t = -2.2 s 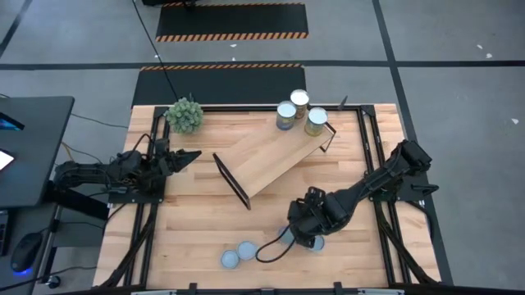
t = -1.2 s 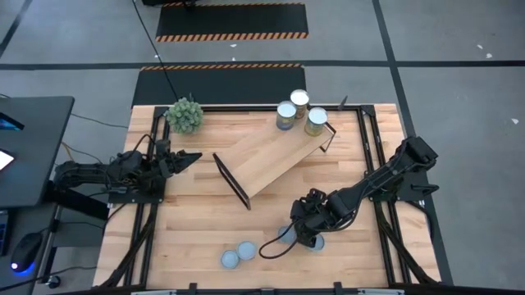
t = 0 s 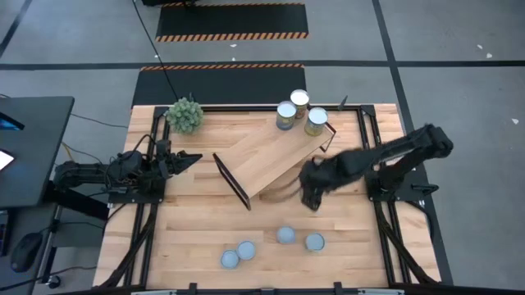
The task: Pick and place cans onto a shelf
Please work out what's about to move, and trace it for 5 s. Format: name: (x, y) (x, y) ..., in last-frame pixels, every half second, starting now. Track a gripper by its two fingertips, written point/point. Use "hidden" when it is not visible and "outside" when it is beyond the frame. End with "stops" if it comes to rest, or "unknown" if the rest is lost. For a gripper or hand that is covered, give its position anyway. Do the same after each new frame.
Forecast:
green-labelled can: hidden (307, 150) (294, 135) (294, 135) (296, 135) (298, 134) (296, 131) (291, 129) (286, 133) (284, 136) (286, 138)
robot's right gripper: (307, 196)/(316, 182) (300, 157)/(312, 145) (290, 143)/(303, 132) (289, 143)/(303, 129) (292, 140)/(305, 124) (295, 135)/(306, 118) (294, 134)/(305, 117) (286, 125)/(299, 108) (281, 132)/(293, 114) (281, 133)/(293, 115) (284, 137)/(295, 118)

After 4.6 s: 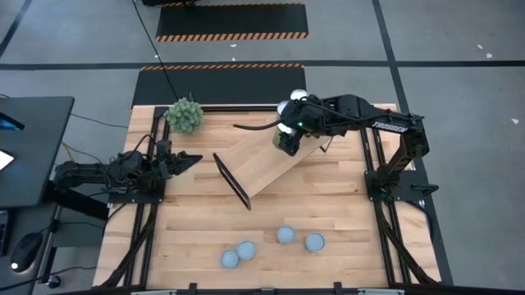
green-labelled can: (284, 136) (287, 138) (293, 137) (296, 136) (296, 136) (297, 136) (297, 136) (297, 136) (298, 134) stops
robot's left gripper: (203, 157)/(199, 159) (203, 157)/(198, 160) (202, 157)/(197, 159) (202, 157)/(197, 159) (202, 157)/(197, 159) (202, 157)/(197, 159) (202, 158)/(197, 160) (202, 158)/(197, 160) (202, 157)/(197, 160) (202, 157)/(197, 160) (193, 156)/(185, 161)
robot's right gripper: (280, 135)/(292, 117) (285, 137)/(297, 118) (289, 138)/(300, 121) (294, 137)/(307, 118) (294, 140)/(306, 121) (296, 144)/(307, 124) (298, 143)/(308, 123) (282, 142)/(290, 120) (288, 139)/(295, 117) (293, 133)/(301, 112) (288, 137)/(297, 115)

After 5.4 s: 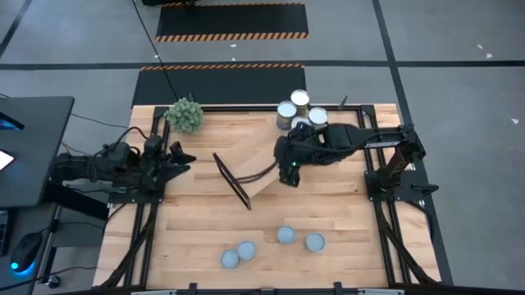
teal-labelled can: (315, 242) (315, 242) (315, 242) hidden hidden hidden hidden hidden hidden (286, 149) (287, 149)
robot's left gripper: (196, 160)/(190, 167) (205, 183)/(198, 192) (207, 217)/(203, 223) (208, 232)/(206, 239) (209, 232)/(208, 239) (209, 232)/(208, 239) (211, 230)/(210, 237) (218, 217)/(217, 224) (217, 198)/(216, 206) (217, 189)/(215, 197) (217, 189)/(215, 197)
robot's right gripper: (279, 167)/(286, 143) (275, 206)/(281, 181) (288, 229)/(293, 202) (301, 243)/(302, 217) (304, 255)/(306, 230) (311, 252)/(312, 229) (314, 248)/(314, 231) (307, 225)/(309, 210) (292, 183)/(298, 169) (280, 157)/(290, 145) (280, 157)/(291, 142)

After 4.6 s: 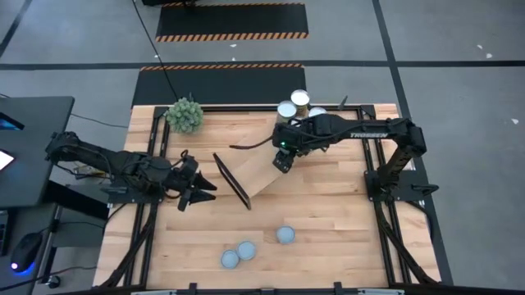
robot's right gripper: (280, 157)/(290, 144) (280, 157)/(291, 140) (280, 159)/(290, 140) (282, 152)/(289, 131) (280, 151)/(288, 131) (265, 172)/(270, 150) (278, 225)/(274, 202) (282, 249)/(274, 227) (287, 247)/(279, 226) stops

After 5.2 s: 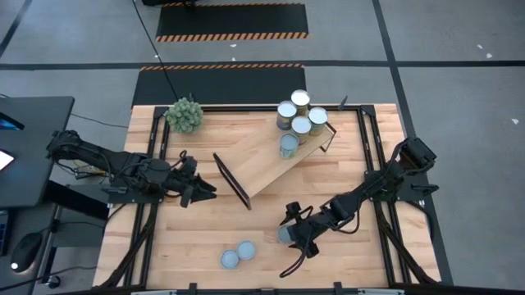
red-labelled can: (285, 235) (285, 232) (281, 230) (271, 203) (265, 178) (265, 170) (267, 170) (267, 170) (267, 170) (267, 167) (265, 145)
robot's left gripper: (216, 190)/(216, 196) (216, 190)/(216, 196) (217, 190)/(217, 195) (220, 176)/(217, 182) (220, 170)/(218, 176) (220, 171)/(219, 178) (224, 173)/(224, 179) (237, 175)/(239, 186) (261, 172)/(262, 192) (265, 159)/(267, 176) (262, 138)/(265, 152)
robot's right gripper: (288, 245)/(280, 225) (288, 240)/(281, 220) (285, 238)/(281, 223) (272, 213)/(274, 196) (261, 176)/(267, 160) (260, 175)/(266, 155) (255, 166)/(262, 145) (277, 157)/(286, 134) (288, 162)/(299, 141) (295, 162)/(308, 142) (294, 162)/(307, 143)

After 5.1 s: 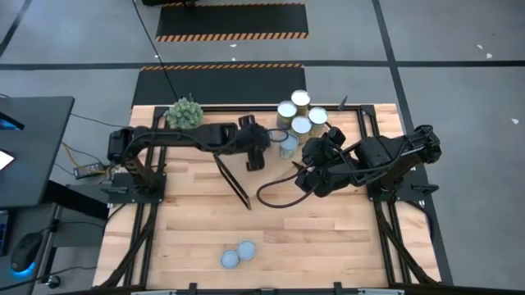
red-labelled can: (264, 140) (265, 138) (267, 137) (275, 134) stops
robot's left gripper: (263, 136)/(265, 149) (263, 130)/(265, 144) (259, 129)/(259, 142) (262, 125)/(263, 138) (261, 118)/(264, 131) (245, 153)/(247, 166) (224, 205)/(223, 214) (212, 240)/(211, 249) (230, 237)/(231, 255) (239, 242)/(240, 260) (235, 245)/(235, 263)
robot's right gripper: (293, 162)/(307, 143) (293, 163)/(306, 143) (292, 163)/(306, 144) (292, 162)/(305, 143) (291, 163)/(304, 144) (291, 166)/(304, 147) (282, 175)/(292, 154) (279, 195)/(287, 173) (277, 207)/(285, 185) (279, 212)/(286, 190) (263, 252)/(262, 230)

